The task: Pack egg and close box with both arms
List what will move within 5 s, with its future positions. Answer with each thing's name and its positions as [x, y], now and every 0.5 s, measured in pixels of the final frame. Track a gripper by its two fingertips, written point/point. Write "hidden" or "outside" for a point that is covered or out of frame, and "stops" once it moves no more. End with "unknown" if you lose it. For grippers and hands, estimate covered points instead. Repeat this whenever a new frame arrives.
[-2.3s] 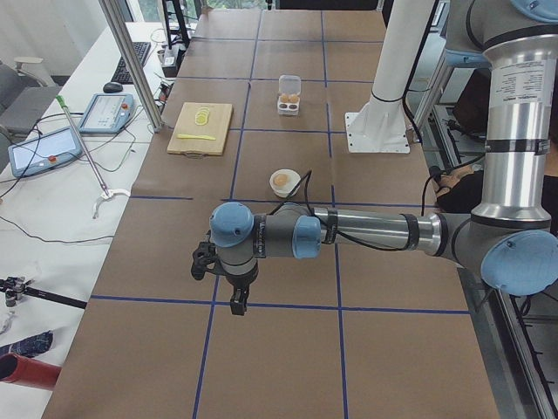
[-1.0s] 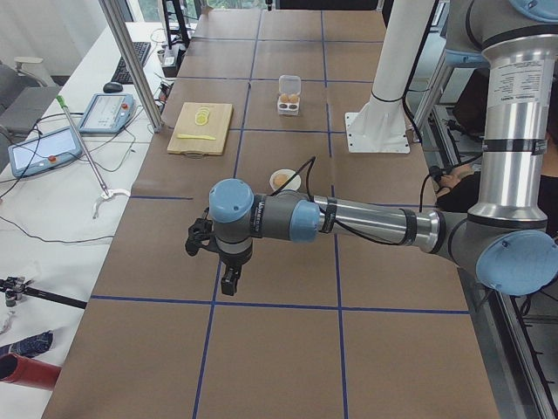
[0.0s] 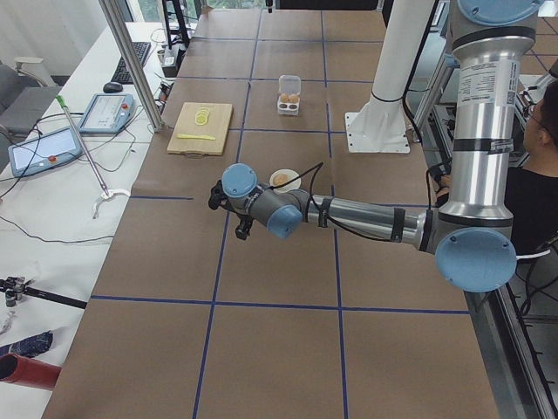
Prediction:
left gripper: [241, 239]/[242, 236] [262, 205]/[265, 202] [282, 174]/[285, 171] [283, 179]/[287, 175] [284, 182]/[287, 177] [284, 183]/[286, 178] [284, 185]/[286, 179] stops

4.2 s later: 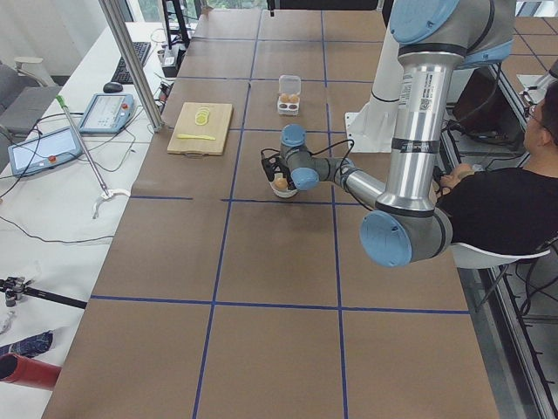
brown egg: [281, 183] [280, 184] [280, 184] [279, 184] [279, 179] [278, 155] [276, 131] [277, 115] [280, 108] [283, 101] hidden
left gripper: [285, 188]/[285, 181] [285, 188]/[284, 181] [284, 189]/[282, 182] [284, 188]/[281, 181] [283, 184]/[281, 177] [282, 160]/[279, 153] [281, 136]/[278, 129] [281, 119]/[279, 113] [284, 113]/[281, 106] [286, 106]/[284, 100] [285, 105]/[284, 99]

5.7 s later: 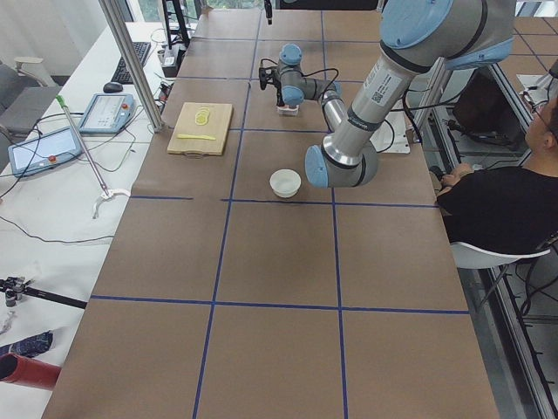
left gripper: [280, 107]/[282, 103] [261, 126]/[262, 122] [251, 138]/[252, 134] [241, 149]/[243, 146] [231, 165]/[233, 162] [215, 203]/[217, 199] [198, 241]/[202, 237] [218, 273]/[220, 269] [223, 289]/[225, 285] [219, 295]/[221, 291] [221, 302]/[223, 297]
right gripper: [269, 24]/[271, 24] [270, 42]/[273, 42] [270, 55]/[273, 55] [270, 67]/[273, 67] [270, 78]/[273, 77] outside outside outside outside outside outside

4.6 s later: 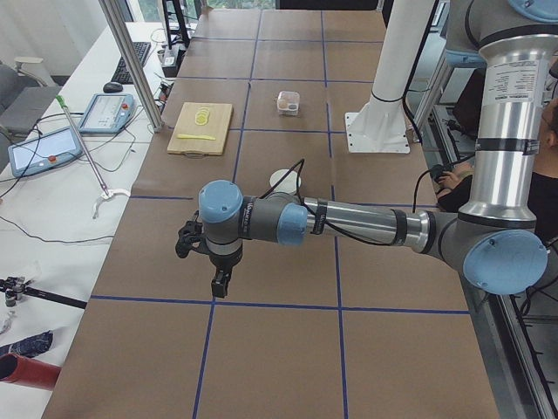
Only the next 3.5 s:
left gripper: [218, 297]/[220, 292] [223, 304]/[225, 299] [227, 310]/[229, 306] [227, 313]/[228, 309] [227, 317]/[229, 312] [233, 320]/[234, 315] [238, 321]/[240, 317] [242, 322]/[244, 318]

